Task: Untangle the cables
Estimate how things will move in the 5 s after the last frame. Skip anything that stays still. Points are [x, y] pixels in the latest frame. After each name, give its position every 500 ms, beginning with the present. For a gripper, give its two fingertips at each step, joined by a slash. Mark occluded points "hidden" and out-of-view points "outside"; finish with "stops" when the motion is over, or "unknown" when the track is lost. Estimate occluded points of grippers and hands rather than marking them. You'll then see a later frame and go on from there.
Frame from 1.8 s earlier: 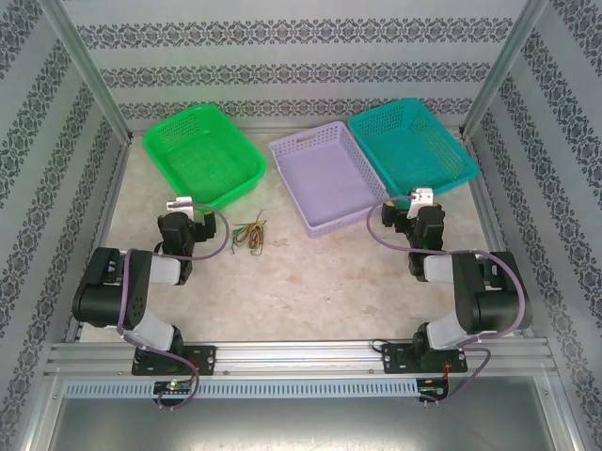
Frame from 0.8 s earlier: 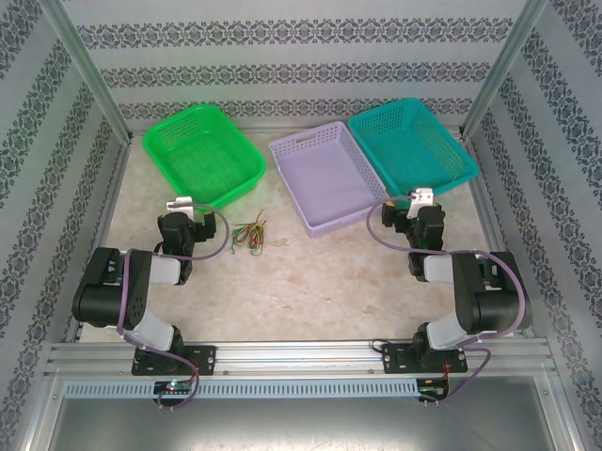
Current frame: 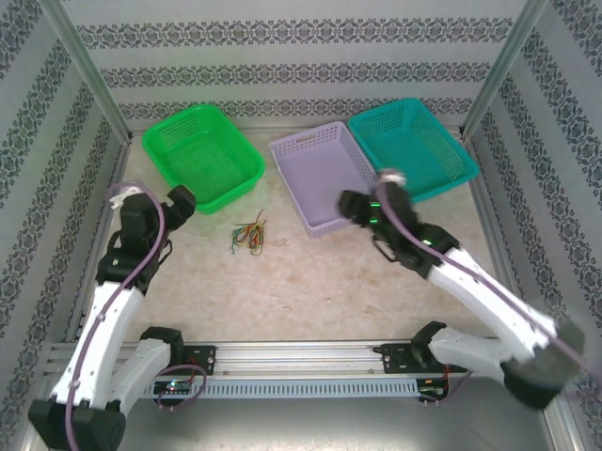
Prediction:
multicolored cable bundle: [250, 234] [250, 235] [248, 236] [247, 232] [258, 219] [277, 227] [274, 226] [272, 222] [271, 214] [279, 211] [287, 210]
red cable: [256, 233] hidden hidden hidden [259, 215] hidden [278, 224] [276, 219] [276, 213] [286, 212] [296, 209]
green cable: [248, 235] [247, 236] [245, 237] [245, 233] [255, 221] [275, 230] [272, 228] [271, 224] [270, 215] [277, 213] [285, 213]
robot's left gripper: [157, 215]/[184, 193] [192, 265]/[209, 246] [195, 275]/[210, 256] [197, 273]/[212, 253] [220, 240]/[239, 222] [260, 240]/[277, 230] [267, 226]/[268, 225] [261, 224]/[262, 223] [254, 208]/[254, 206] [271, 205]/[271, 203] [282, 212]/[282, 210]
robot's right gripper: [347, 195]/[370, 202] [248, 241]/[269, 239] [248, 244]/[266, 243] [256, 244]/[257, 244] [267, 226]/[269, 226] [278, 234]/[279, 234] [283, 240]/[285, 240] [287, 246]/[288, 245] [281, 240]/[305, 218] [303, 204]/[314, 234] [295, 196]/[293, 228]

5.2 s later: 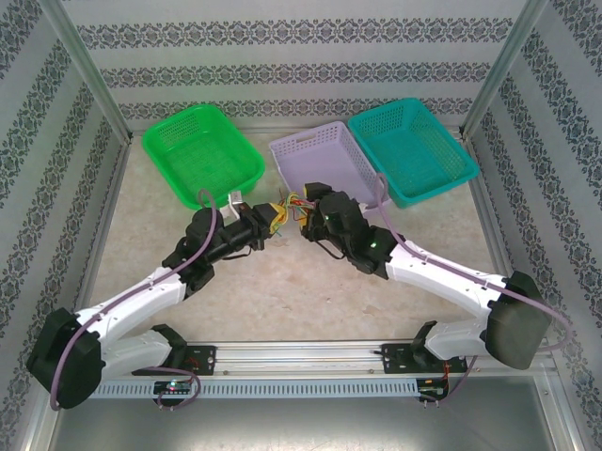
multicolored cable bundle: [290, 209] [316, 207] [332, 207] [339, 213] [346, 218] [354, 218] [363, 218] [371, 217] [357, 222] [352, 216] [352, 214]
red cable: [298, 207] [321, 202] [336, 202] [344, 207] [351, 212] [359, 213] [366, 212] [373, 211] [365, 220] hidden [362, 217]
green cable: [287, 211] [315, 213] [331, 215] [338, 219] [345, 223] [353, 224] [362, 225] [371, 225] [357, 232] hidden [349, 220]
robot's left gripper: [284, 212]/[284, 210] [282, 221]/[282, 219] [278, 225]/[287, 207] [317, 232]/[343, 232] [327, 230]/[359, 240] [343, 229]/[343, 230] [338, 232]/[338, 232] [322, 230]/[339, 234] [344, 229]/[376, 246] [340, 228]/[344, 232] [344, 229]/[346, 230]
robot's right gripper: [306, 190]/[302, 212] [309, 197]/[309, 201] [355, 181]/[357, 184] [356, 194]/[359, 197] [355, 198]/[358, 201] [366, 197]/[369, 200] [351, 188]/[354, 190] [376, 185]/[379, 188] [367, 203]/[370, 207] [367, 206]/[369, 210] [360, 187]/[362, 190]

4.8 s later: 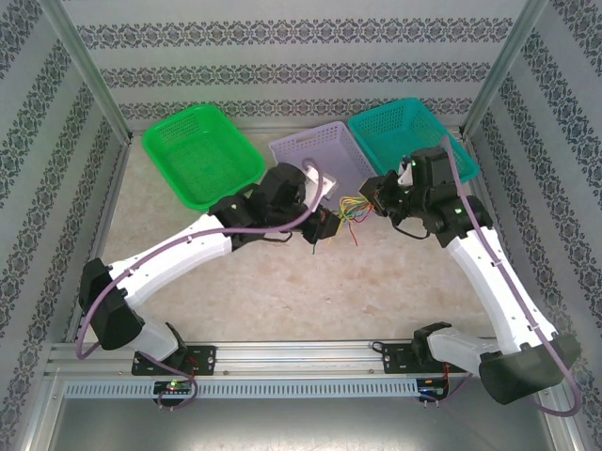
multicolored cable bundle: [348, 213] [357, 215] [367, 217] [358, 217] [355, 214] [351, 217] [346, 222] [341, 226] [337, 225] [333, 223] [331, 222]
red cable: [358, 218] [366, 216] [374, 214] [367, 215] [369, 214] [365, 217] [358, 221] [352, 224] [347, 223] [342, 222] [341, 220]
green cable: [345, 219] [354, 222] [362, 224] [354, 226] [359, 226] [355, 229] [348, 232] [341, 234] [337, 233] [333, 231] [331, 230]
robot's left gripper: [338, 223]/[340, 224] [347, 235]/[348, 235] [327, 219]/[343, 217] [349, 216]/[358, 216] [325, 204]/[325, 204] [307, 208]/[308, 208] [298, 244]/[311, 217] [327, 248]/[332, 213] [287, 230]/[288, 196] [303, 219]/[305, 199] [323, 222]/[327, 204]
robot's right gripper: [362, 191]/[365, 194] [358, 191]/[361, 192] [380, 181]/[383, 183] [364, 185]/[366, 188] [362, 185]/[365, 187] [364, 185]/[368, 185] [364, 199]/[367, 201] [355, 195]/[357, 198] [372, 190]/[374, 193] [346, 193]/[348, 196] [347, 191]/[349, 194]

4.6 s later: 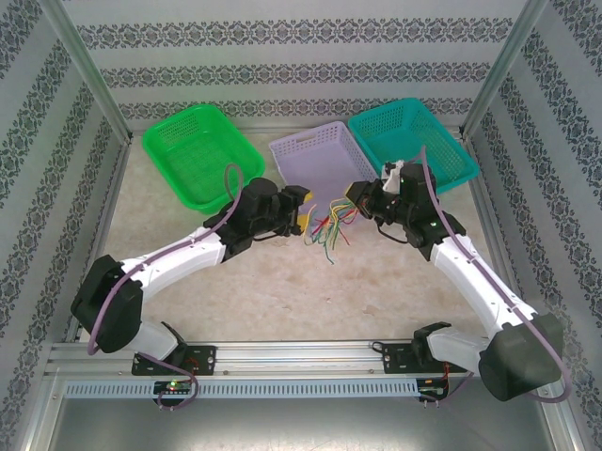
multicolored cable bundle: [332, 223] [331, 221] [330, 219] [324, 220] [315, 221] [289, 210] [289, 212] [289, 216] [288, 209] [283, 207] [277, 222]
red cable: [341, 222] [341, 220] [341, 218] [339, 218] [334, 218] [301, 203] [300, 206] [303, 210] [316, 221] [327, 228] [323, 236]
green cable: [332, 231] [331, 230] [330, 229] [326, 228] [320, 226] [293, 215] [293, 217] [293, 221] [297, 214] [302, 220] [298, 240]
robot's left gripper: [308, 216]/[311, 197] [322, 222]/[327, 205] [317, 230]/[333, 218] [321, 228]/[326, 226] [310, 222]/[312, 221] [287, 218]/[288, 218] [284, 220]/[286, 220] [287, 221]/[288, 220] [278, 213]/[279, 212] [268, 204]/[269, 204] [258, 218]/[260, 218]
robot's right gripper: [345, 192]/[347, 195] [348, 192]/[350, 195] [346, 191]/[348, 194] [334, 196]/[336, 199] [330, 196]/[333, 198] [348, 198]/[363, 201] [324, 218]/[341, 223] [288, 204]/[299, 206] [306, 211]/[307, 211] [323, 229]/[324, 228] [323, 237]/[324, 236]

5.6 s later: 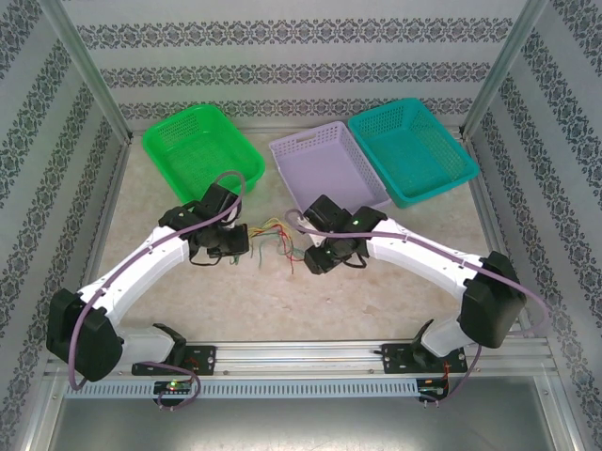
multicolored cable bundle: [262, 239] [263, 242] [264, 231] [267, 208] [269, 189] [267, 187] [255, 202] [255, 237] [262, 256] [264, 261] [264, 261]
red cable: [286, 245] [287, 248] [291, 236] [297, 208] [302, 185] [300, 184] [361, 207] [370, 209] [341, 231] [325, 243] [325, 235]
green cable: [282, 248] [280, 248] [282, 237] [289, 211] [294, 191] [293, 190] [366, 202] [372, 202] [339, 224] [321, 236] [328, 225]
robot's left gripper: [244, 247]/[245, 247] [240, 254]/[242, 254] [246, 242]/[247, 241] [255, 211]/[256, 211] [259, 207]/[260, 206] [258, 206]/[259, 205] [233, 218]/[235, 218] [226, 251]/[227, 251] [234, 255]/[243, 253] [237, 240]/[254, 236] [291, 252]/[304, 253]
robot's right gripper: [313, 265]/[321, 259] [324, 274]/[339, 270] [328, 264]/[338, 269] [328, 238]/[335, 253] [312, 203]/[308, 223] [304, 201]/[304, 201] [411, 212]/[411, 213] [425, 181]/[425, 182] [371, 196]/[372, 196] [358, 211]/[358, 211] [368, 217]/[369, 218]

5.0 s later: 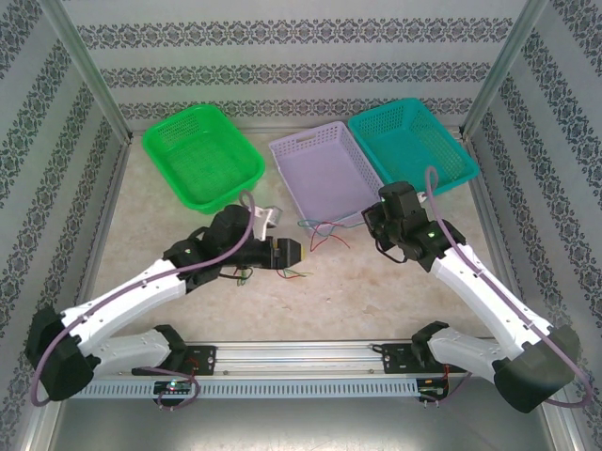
red cable: [325, 235] [321, 229] [329, 223] [330, 220] [327, 220] [321, 223] [309, 237] [332, 252] [343, 268] stops
green cable: [328, 225] [326, 219] [334, 214] [336, 211] [335, 212] [346, 207] [384, 184] [370, 199] [368, 223] [352, 232] [341, 236]
robot's left gripper: [290, 252]/[304, 253] [304, 248]/[318, 248] [309, 242]/[324, 242] [313, 236]/[322, 229] [320, 229]/[322, 227] [320, 236]/[320, 236] [308, 246]/[308, 246] [336, 261]/[336, 261] [331, 245]/[348, 242] [339, 221]/[355, 224] [339, 231]/[354, 235]
robot's right gripper: [368, 217]/[369, 218] [365, 220]/[365, 221] [373, 219]/[373, 220] [371, 219]/[371, 220] [369, 218]/[369, 219] [379, 212]/[379, 213] [434, 176]/[435, 177] [411, 180]/[411, 181] [408, 198]/[409, 199] [387, 203]/[388, 203] [368, 203]/[369, 204]

